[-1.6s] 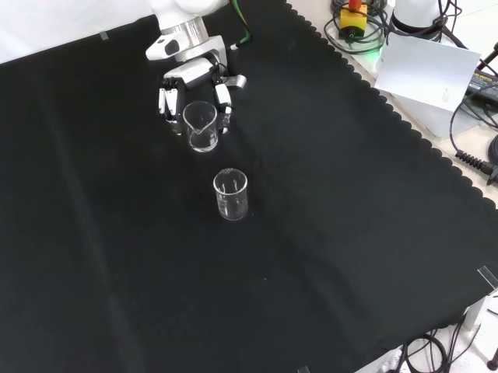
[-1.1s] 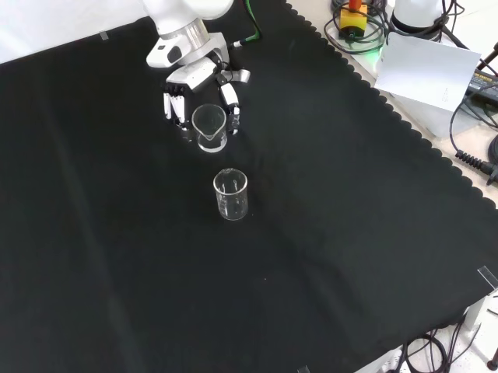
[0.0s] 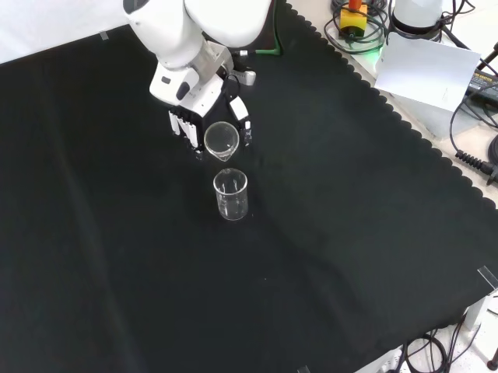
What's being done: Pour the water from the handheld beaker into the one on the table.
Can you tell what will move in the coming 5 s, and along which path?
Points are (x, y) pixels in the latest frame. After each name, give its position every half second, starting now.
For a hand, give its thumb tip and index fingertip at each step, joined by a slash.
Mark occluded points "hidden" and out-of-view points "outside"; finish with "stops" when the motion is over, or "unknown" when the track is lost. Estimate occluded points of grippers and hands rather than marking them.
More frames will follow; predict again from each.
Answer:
clear glass beaker: (222, 140) (224, 140) (227, 141) (230, 142) stops
white five-fingered robot hand: (247, 143)/(200, 158) (250, 142)/(203, 158) (253, 141)/(206, 159) (256, 141)/(209, 159) (256, 142)/(208, 162) (255, 143)/(208, 162) (256, 144)/(209, 164) stops

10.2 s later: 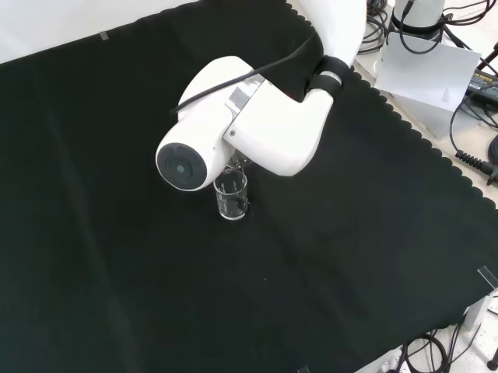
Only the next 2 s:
clear glass beaker: (236, 144) (236, 142) (234, 139) (226, 132) (219, 124)
white five-fingered robot hand: (261, 141)/(215, 162) (261, 140)/(215, 161) (260, 137)/(213, 158) (253, 130)/(205, 150) (246, 123)/(197, 142)

